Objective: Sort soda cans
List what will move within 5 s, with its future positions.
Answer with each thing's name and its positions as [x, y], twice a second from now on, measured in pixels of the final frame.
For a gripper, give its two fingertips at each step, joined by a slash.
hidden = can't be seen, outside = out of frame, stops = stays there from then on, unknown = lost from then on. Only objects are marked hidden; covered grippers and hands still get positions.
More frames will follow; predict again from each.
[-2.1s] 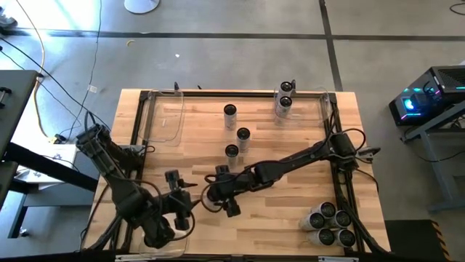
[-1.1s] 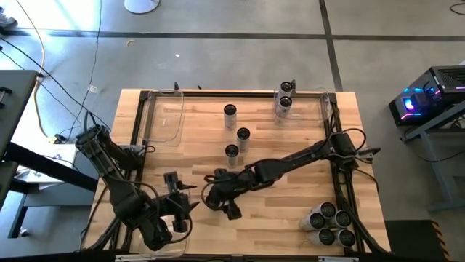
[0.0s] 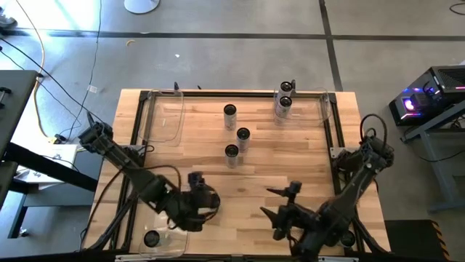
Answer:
silver can with black top: [214, 204] hidden hidden hidden hidden hidden hidden hidden hidden [175, 235] [175, 235]
robot's left gripper: [214, 190]/[215, 211] [217, 193]/[215, 212] [218, 196]/[217, 210] [192, 196]/[191, 212] [176, 218]/[175, 235] [180, 228]/[177, 243] [185, 230]/[182, 249] [183, 232]/[181, 251] [190, 201]/[188, 219] [224, 181]/[220, 198] [229, 151]/[232, 166]
robot's right gripper: [261, 206]/[266, 189] [262, 208]/[268, 190] [262, 208]/[268, 191] [263, 207]/[268, 190] [262, 204]/[269, 187] [261, 202]/[268, 185] [261, 202]/[268, 185] [261, 202]/[268, 185] [264, 190]/[269, 174] [251, 191]/[252, 176] [252, 183]/[257, 170]

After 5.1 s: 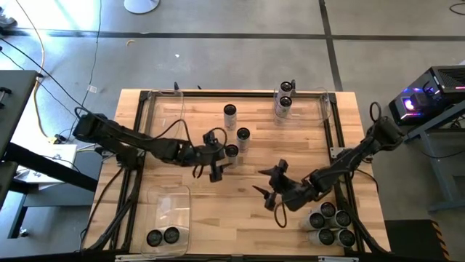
silver can with black top: [232, 156] [232, 156] [231, 155] [225, 154] [187, 129] [158, 119] hidden hidden hidden hidden hidden
clear plastic tray: [163, 117] [163, 117] [163, 117] [163, 117] [163, 117] [163, 117] [164, 119] [165, 122] [165, 125] stops
robot's left gripper: [229, 148]/[232, 163] [229, 142]/[234, 157] [234, 145]/[238, 159] [226, 142]/[230, 154] [178, 103]/[188, 113] [150, 108]/[161, 115] [150, 113]/[161, 119] [151, 120]/[162, 128] [153, 125]/[163, 132] stops

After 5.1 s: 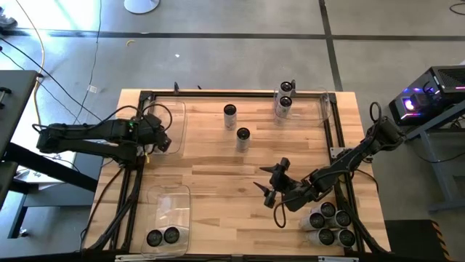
silver can with black top: hidden hidden [161, 139] [161, 138] [161, 136] [163, 132] [164, 134] [168, 134] [170, 127] [187, 140] [211, 173]
clear plastic tray: [164, 128] [165, 129] [165, 129] [165, 130] [166, 130] [167, 127] [170, 129] [172, 131] stops
robot's left gripper: [155, 127]/[165, 134] [157, 130]/[168, 139] [164, 128]/[174, 137] [162, 122]/[173, 129] [161, 122]/[170, 129] [162, 120]/[171, 127] [164, 121]/[174, 128] [169, 122]/[179, 130] [173, 116]/[181, 123] [192, 122]/[197, 131] [224, 172]/[223, 185]
robot's right gripper: [254, 182]/[259, 169] [254, 182]/[259, 169] [254, 181]/[259, 168] [252, 175]/[258, 163] [252, 176]/[258, 164] [252, 176]/[258, 164] [252, 176]/[258, 164] [252, 176]/[258, 164] [252, 175]/[259, 163] [248, 179]/[253, 166] [241, 185]/[244, 170]

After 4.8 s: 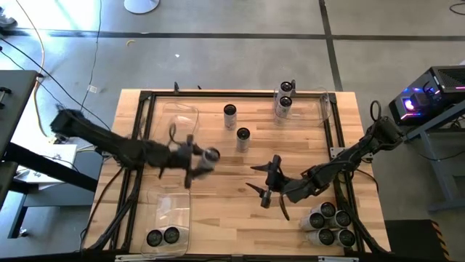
silver can with black top: [207, 162] [217, 189] [217, 189] [217, 187] [218, 186] [219, 184] [219, 181] [221, 179] stops
robot's left gripper: [215, 157]/[215, 170] [226, 185]/[222, 198] [227, 184]/[222, 198] [226, 184]/[221, 198] [226, 180]/[222, 195] [222, 176]/[218, 191] [224, 173]/[221, 188] [226, 168]/[222, 186] [214, 154]/[217, 173] [211, 159]/[215, 177] [212, 161]/[215, 179]
robot's right gripper: [246, 183]/[250, 168] [233, 182]/[233, 166] [226, 196]/[220, 180] [221, 200]/[214, 184] [219, 194]/[216, 181] [219, 188]/[218, 175] [219, 185]/[218, 173] [219, 184]/[219, 171] [223, 180]/[224, 168] [222, 184]/[223, 170] [220, 176]/[221, 161]

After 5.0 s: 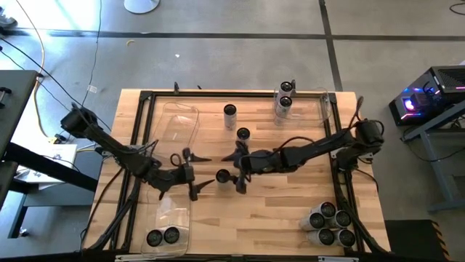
silver can with black top: [224, 180] [224, 180] hidden hidden hidden hidden hidden [181, 138] [172, 142] [171, 147] [173, 153]
robot's left gripper: [212, 161]/[215, 179] [223, 164]/[226, 183] [228, 166]/[231, 183] [225, 168]/[227, 185] [224, 169]/[223, 182] [188, 147]/[184, 161] [172, 135]/[170, 148] [186, 130]/[186, 142] [171, 131]/[171, 143] [168, 137]/[169, 149] [172, 144]/[171, 156]
robot's right gripper: [220, 176]/[221, 161] [244, 182]/[249, 165] [250, 191]/[255, 174] [251, 191]/[256, 174] [251, 191]/[256, 174] [252, 190]/[258, 173] [252, 190]/[258, 173] [252, 189]/[257, 173] [252, 190]/[257, 173] [247, 193]/[252, 177] [246, 194]/[250, 178]

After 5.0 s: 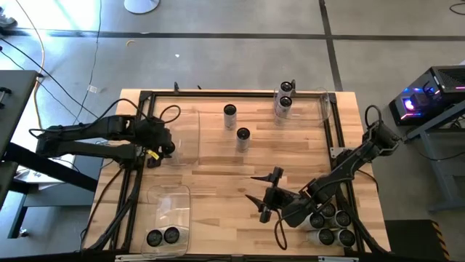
robot's left gripper: [172, 144]/[171, 156] [173, 144]/[171, 158] [172, 145]/[171, 159] [171, 124]/[174, 138] [183, 124]/[189, 137] [190, 146]/[192, 161] [191, 149]/[194, 164] stops
robot's right gripper: [246, 194]/[250, 178] [245, 192]/[250, 176] [244, 193]/[249, 176] [242, 193]/[245, 176] [252, 167]/[259, 151] [291, 219]/[294, 201] [308, 217]/[314, 201] [309, 221]/[315, 206] [308, 219]/[314, 204] [306, 218]/[312, 202] [309, 225]/[314, 209]

